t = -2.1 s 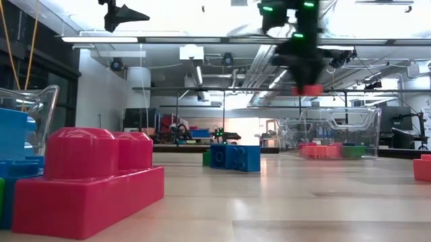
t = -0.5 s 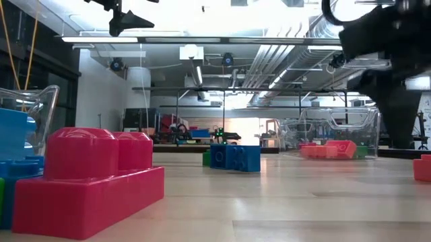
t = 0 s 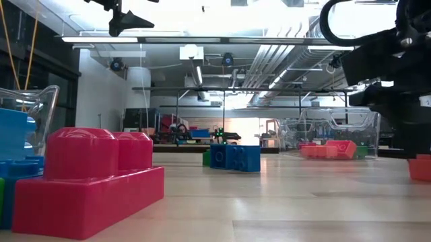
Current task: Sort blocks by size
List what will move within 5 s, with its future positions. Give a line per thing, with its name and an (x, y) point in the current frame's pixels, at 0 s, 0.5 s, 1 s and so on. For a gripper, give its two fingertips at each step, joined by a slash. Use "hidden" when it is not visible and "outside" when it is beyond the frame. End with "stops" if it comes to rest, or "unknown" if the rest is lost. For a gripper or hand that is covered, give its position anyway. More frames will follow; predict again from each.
small red block: (422, 168) (331, 79) (330, 131) (328, 149) stops
small blue block: (247, 159) (247, 159) (247, 159) (247, 159) (247, 159) (246, 156) (251, 156) (253, 157) (253, 157) (260, 153) (277, 135)
small blue block: (223, 157) (223, 157) (223, 157) (223, 157) (223, 157) (215, 157) (204, 157) stops
robot's right gripper: outside/(429, 172) (334, 84)/(330, 84) (319, 110)/(334, 112) (256, 71)/(275, 97) (235, 143)/(265, 148) (257, 162)/(269, 162) (305, 82)/(305, 82) (259, 71)/(262, 76) (241, 115)/(257, 128) (247, 163)/(269, 162) (272, 142)/(276, 140)

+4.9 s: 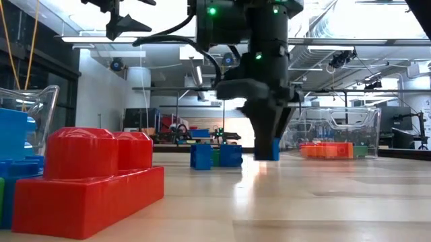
small blue block: (267, 149) (318, 79) (329, 138) hidden hidden hidden hidden hidden hidden hidden hidden
robot's left gripper: (152, 30)/(157, 7) (153, 28)/(158, 3) (177, 14)/outside outside (7, 18)/outside outside (3, 101)/outside (57, 121)/outside (39, 145)/outside (131, 150)/(77, 111) (41, 92)/outside
robot's right gripper: (265, 155)/(270, 153) (314, 85)/(319, 83) (309, 97)/(327, 101) (299, 89)/(314, 95) (292, 60)/(307, 77) (299, 41)/(316, 63) (305, 47)/(321, 66) stops

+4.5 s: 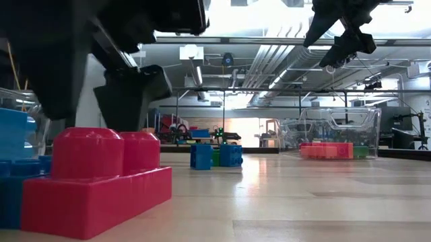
large red block: (97, 183) (97, 183) (97, 183) (98, 183) (105, 183) (112, 182) (116, 182) stops
large green block: hidden hidden hidden hidden hidden hidden (39, 157) (39, 118) (48, 42) hidden hidden
long blue block: (32, 192) (32, 192) (32, 192) (32, 192) hidden hidden hidden hidden (116, 170) stops
robot's left gripper: (131, 150)/(77, 111) (41, 92)/outside (48, 114)/outside (2, 159)/outside (109, 165)/(51, 137) (105, 103)/(54, 38) (77, 141)/(20, 137) (39, 196)/outside (68, 19)/(63, 1) outside outside
robot's right gripper: (306, 48)/(321, 67) (306, 48)/(321, 67) (306, 48)/(321, 67) (306, 48)/(321, 67) (306, 48)/(321, 67) (305, 51)/(320, 69) (302, 62)/(318, 77) (311, 44)/(325, 65) (319, 20)/(330, 45) (318, 20)/(329, 45) outside/(321, 16)

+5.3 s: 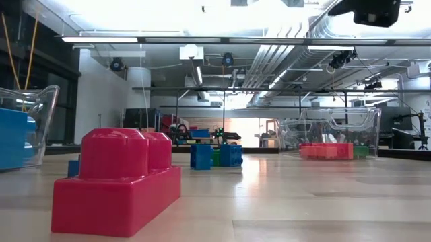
large red block: (116, 182) (116, 182) (118, 184) (153, 72) hidden hidden hidden hidden hidden hidden hidden
robot's left gripper: outside (147, 102)/(225, 59) (76, 224)/(203, 214) (140, 166)/(164, 164) outside outside outside outside outside outside outside
robot's right gripper: outside/(332, 11) outside/(362, 36) (371, 18)/(373, 47) (371, 20)/(372, 48) (360, 16)/(365, 45) (340, 4)/(350, 38) outside/(294, 33) (231, 108)/(262, 126) (228, 143)/(260, 153) (218, 139)/(246, 150) (222, 158)/(250, 167)

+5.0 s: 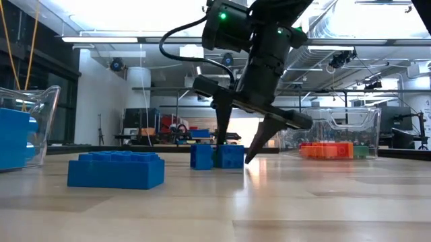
small red block: (340, 151) (340, 151) (340, 151) (340, 151) (336, 150) (332, 150) stops
small green block: (216, 159) (230, 159) (298, 157) (298, 157) (281, 156) (265, 155) (261, 155) (261, 155) (262, 155) (263, 155) (255, 126)
robot's right gripper: (222, 158)/(250, 167) (243, 162)/(257, 165) (284, 131)/(290, 131) (285, 137)/(308, 138) (283, 161)/(310, 164) (266, 147)/(289, 151) (235, 132)/(259, 142) (252, 145)/(272, 147) (251, 153)/(269, 154) (256, 159)/(271, 158) (250, 147)/(258, 147)

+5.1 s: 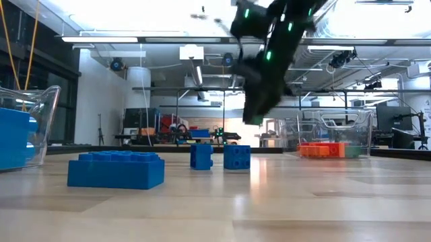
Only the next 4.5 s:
small green block: (253, 118) (321, 99) (341, 141) (345, 149) stops
robot's right gripper: (246, 126)/(253, 127) (314, 101)/(321, 100) (311, 103)/(331, 105) (377, 23)/(407, 52) outside outside outside outside (122, 68)/outside outside

